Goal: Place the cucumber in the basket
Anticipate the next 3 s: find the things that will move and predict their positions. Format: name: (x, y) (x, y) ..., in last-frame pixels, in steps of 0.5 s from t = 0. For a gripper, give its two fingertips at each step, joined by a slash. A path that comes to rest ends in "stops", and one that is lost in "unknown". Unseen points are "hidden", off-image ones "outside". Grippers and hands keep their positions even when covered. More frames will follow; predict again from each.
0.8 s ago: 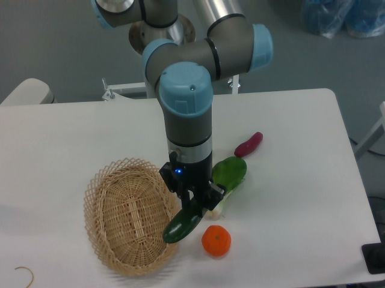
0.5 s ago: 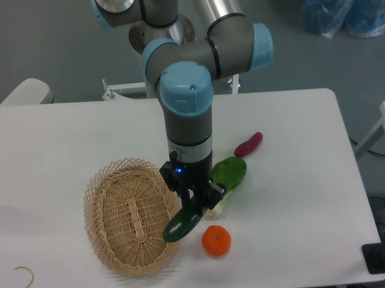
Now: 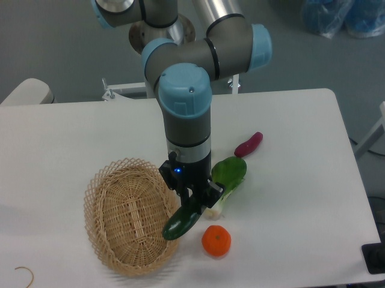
dark green cucumber: (192, 211) (165, 209) (140, 215) (132, 217) (131, 221) stops
gripper: (196, 210)/(192, 208) (171, 204)/(167, 203) (143, 212)/(139, 212) (138, 215)/(134, 215) (149, 216)/(117, 213) (170, 227)/(132, 228) (258, 189)/(220, 176)

